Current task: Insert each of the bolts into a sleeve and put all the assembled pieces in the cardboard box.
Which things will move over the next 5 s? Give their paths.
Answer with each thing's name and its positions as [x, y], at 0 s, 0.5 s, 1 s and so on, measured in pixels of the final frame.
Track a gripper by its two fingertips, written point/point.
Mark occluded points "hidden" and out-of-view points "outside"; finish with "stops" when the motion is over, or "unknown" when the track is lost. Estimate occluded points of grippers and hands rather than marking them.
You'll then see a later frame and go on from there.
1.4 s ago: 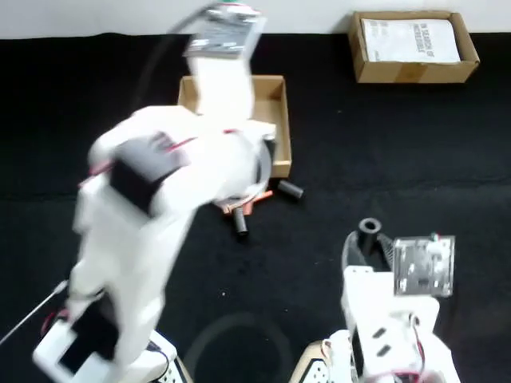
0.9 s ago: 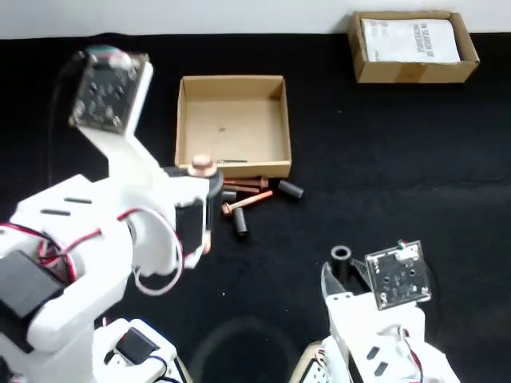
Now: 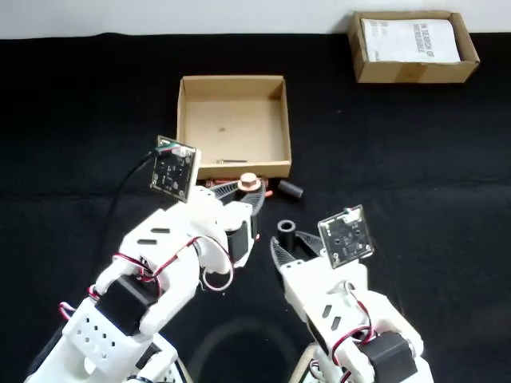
copper bolt: [252, 207] [263, 203] [274, 198] [284, 193] [292, 206] [300, 219] [307, 231] [327, 182] [335, 123] hidden hidden
black sleeve: [287, 236] [286, 236] [285, 236] [284, 236] [292, 233] [300, 229] [308, 226] [327, 173] [335, 112] hidden hidden
left gripper: [242, 184]/[262, 184] [253, 178]/[273, 178] [264, 173]/[284, 173] [275, 168]/[295, 168] [265, 185]/[293, 194] [256, 202]/[292, 221] [246, 219]/[291, 247] [165, 196]/[193, 208] [98, 180]/[112, 180] [102, 188]/[113, 189] [108, 193]/[117, 194]
right gripper: [273, 239]/[296, 233] [273, 239]/[295, 232] [272, 240]/[294, 230] [271, 241]/[292, 229] [279, 234]/[301, 226] [286, 227]/[310, 222] [293, 220]/[319, 219] [311, 167]/[338, 168] [319, 110]/[345, 110] [271, 118]/[289, 112] [231, 144]/[242, 133]

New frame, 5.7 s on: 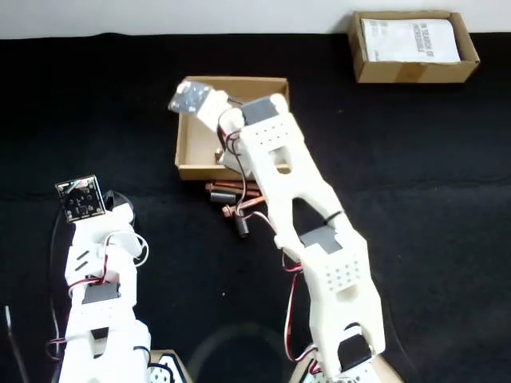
black sleeve: hidden hidden hidden hidden hidden hidden [374, 153] [371, 223] hidden hidden hidden
left gripper: [108, 193]/[117, 194] [108, 193]/[117, 194] [108, 193]/[117, 194] [108, 193]/[117, 194] [108, 193]/[117, 194] [108, 194]/[117, 195] [109, 196]/[118, 196] [107, 194]/[118, 195] [150, 182]/[164, 183] [191, 183]/[208, 186] [212, 198]/[230, 203]
right gripper: [229, 164]/[244, 147] [261, 179]/[278, 165] [286, 192]/[305, 182] [284, 199]/[301, 187] [283, 194]/[297, 183] [305, 182]/[320, 174] [347, 165]/[367, 159] [359, 222]/[383, 218] [369, 255]/[393, 254] [398, 253]/[421, 255] [433, 259]/[455, 265]

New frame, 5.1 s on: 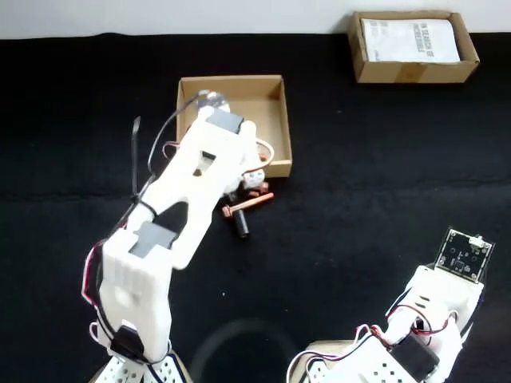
copper bolt: [248, 204] [247, 205] [247, 205] [247, 203] [250, 198] [255, 192] [259, 186] [261, 191] [262, 197] [264, 200] [269, 195]
open cardboard box: [233, 128] [233, 128] [233, 128] [233, 126] [233, 120] [234, 112] [235, 103] stops
copper bolt: [243, 186] [243, 186] hidden [243, 181] hidden hidden hidden hidden hidden [245, 156] hidden
left gripper: [216, 201]/[235, 207] [216, 206]/[235, 211] [222, 216]/[239, 222] [224, 220]/[236, 225] [226, 208]/[236, 211] [231, 192]/[243, 195] [236, 176]/[250, 179] [235, 186]/[248, 188] [234, 195]/[245, 197] [235, 202]/[245, 203] [241, 196]/[255, 195]
right gripper: [440, 260]/[461, 267] [432, 255]/[454, 260] [432, 255]/[454, 260] [432, 255]/[454, 260] [427, 253]/[449, 257] [420, 249]/[442, 253] [412, 246]/[435, 248] stops

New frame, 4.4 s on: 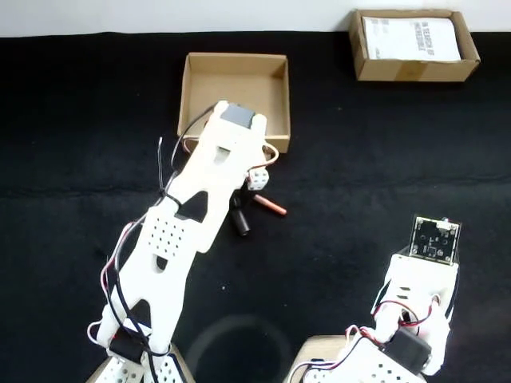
copper bolt: [263, 201] [268, 196] [272, 190] [276, 186] [276, 186] [266, 190] [273, 149] [274, 124] [228, 185] [267, 150] [311, 184]
black sleeve: hidden hidden hidden hidden hidden hidden [401, 230] [346, 229] [341, 231] [317, 237] [316, 235]
left gripper: [234, 203]/[244, 204] [240, 197]/[253, 196] [245, 191]/[262, 188] [251, 184]/[271, 180] [254, 184]/[271, 180] [258, 180]/[269, 180] [265, 133]/[276, 133] [264, 98]/[280, 100] [220, 163]/[238, 166] [257, 131]/[275, 134] [304, 161]/[322, 167]
right gripper: [412, 246]/[435, 248] [411, 247]/[434, 249] [409, 247]/[432, 250] [408, 248]/[431, 251] [406, 247]/[429, 250] [406, 247]/[429, 250] [390, 226]/[415, 234] [332, 223]/[357, 228] [327, 224]/[352, 229] [303, 233]/[327, 235] [302, 231]/[326, 232]

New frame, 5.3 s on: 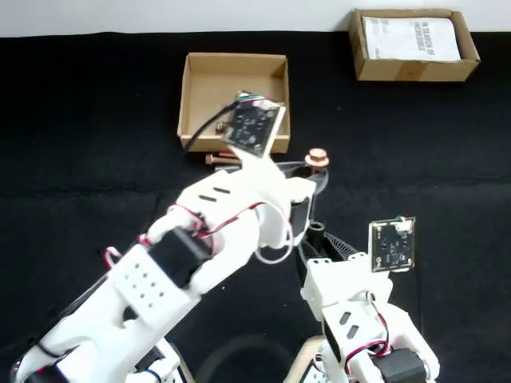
copper bolt: [315, 188] [319, 194] [321, 204] [315, 228] [312, 243] [315, 225] [299, 164] hidden hidden hidden hidden
black sleeve: [315, 236] [314, 236] [314, 236] [313, 236] [312, 237] [315, 219] [298, 154] hidden hidden hidden hidden
left gripper: [307, 164]/[326, 170] [315, 171]/[332, 177] [318, 184]/[335, 190] [305, 212]/[324, 222] [284, 227]/[310, 247] [199, 217]/[219, 226] [107, 199]/[119, 201] [73, 193]/[84, 195] [82, 203]/[94, 204] [91, 210]/[103, 211] [92, 211]/[104, 211]
right gripper: [301, 233]/[325, 234] [301, 233]/[325, 232] [301, 232]/[324, 232] [301, 233]/[325, 234] [299, 233]/[323, 234] [301, 213]/[327, 213] [285, 154]/[310, 149] [257, 122]/[274, 111] [246, 131]/[256, 118] [242, 133]/[254, 118] [239, 134]/[255, 120]

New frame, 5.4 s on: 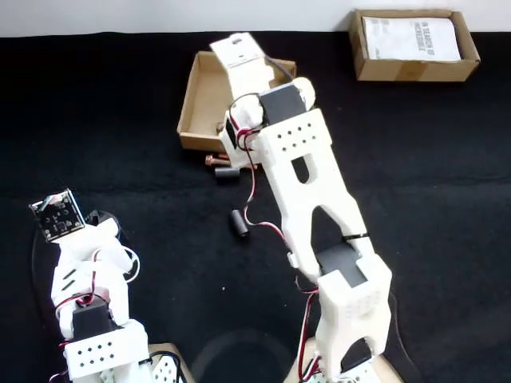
black sleeve: [240, 223] hidden hidden hidden hidden hidden hidden [351, 221] [436, 255] hidden hidden
left gripper: [93, 211]/[105, 212] [93, 211]/[105, 212] [93, 211]/[105, 212] [93, 211]/[105, 212] [93, 211]/[105, 212] [94, 211]/[106, 212] [104, 215]/[116, 216] [128, 231]/[141, 233] [133, 248]/[145, 250] [162, 223]/[174, 226] [190, 195]/[201, 199]
right gripper: [236, 139]/[256, 128] [233, 179]/[253, 168] [229, 219]/[250, 207] [230, 227]/[250, 217] [233, 227]/[249, 219] [233, 206]/[247, 198] [255, 183]/[272, 176] [340, 231]/[363, 228] [421, 255]/[446, 263] [463, 282]/[483, 297] [489, 305]/[503, 324]

